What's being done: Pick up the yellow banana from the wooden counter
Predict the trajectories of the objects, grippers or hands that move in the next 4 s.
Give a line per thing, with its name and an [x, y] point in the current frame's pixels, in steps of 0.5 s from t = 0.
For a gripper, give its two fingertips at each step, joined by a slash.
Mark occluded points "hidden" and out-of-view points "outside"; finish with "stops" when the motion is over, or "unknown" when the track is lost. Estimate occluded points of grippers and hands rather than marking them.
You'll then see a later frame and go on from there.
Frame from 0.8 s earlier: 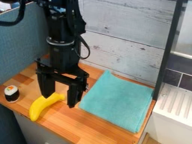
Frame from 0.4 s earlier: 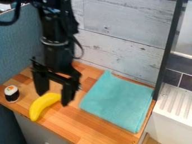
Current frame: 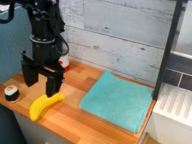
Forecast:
yellow banana: [44, 104] [44, 104] [44, 104] [46, 103] [50, 102] [94, 118] [107, 134] [99, 136] [94, 139]
black robot gripper: [31, 86]/[50, 97] [31, 92]/[48, 103] [32, 99]/[46, 109] [35, 103]/[50, 111] [40, 104]/[56, 109] [81, 123]/[102, 119] [96, 142]/[114, 133] [89, 143]/[104, 134] [83, 143]/[102, 138]

